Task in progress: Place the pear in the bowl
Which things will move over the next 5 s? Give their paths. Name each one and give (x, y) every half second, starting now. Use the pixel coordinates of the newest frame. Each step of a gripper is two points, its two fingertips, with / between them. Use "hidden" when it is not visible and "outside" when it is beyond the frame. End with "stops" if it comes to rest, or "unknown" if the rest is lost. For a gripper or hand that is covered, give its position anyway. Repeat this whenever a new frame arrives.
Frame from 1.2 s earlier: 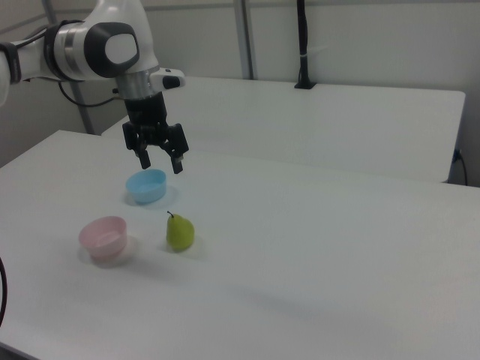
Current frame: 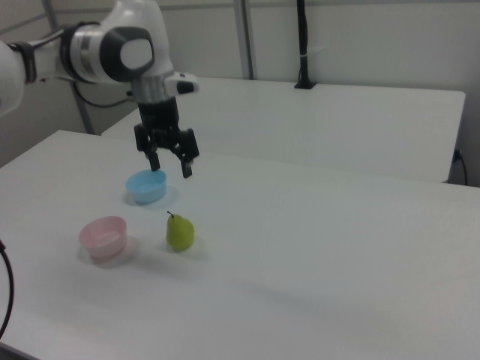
green pear: (180, 232) (180, 232) (182, 232) (183, 232) (157, 224) (130, 215) (103, 206) (100, 228) (99, 235) stops
gripper: (188, 177)/(158, 171) (189, 206)/(159, 203) (194, 228)/(164, 227) (193, 234)/(172, 234) (188, 203)/(167, 203) (131, 183)/(108, 184) (113, 204)/(90, 207) (114, 224)/(87, 227) (126, 192)/(95, 195) (178, 163)/(147, 160) (183, 166)/(152, 161)

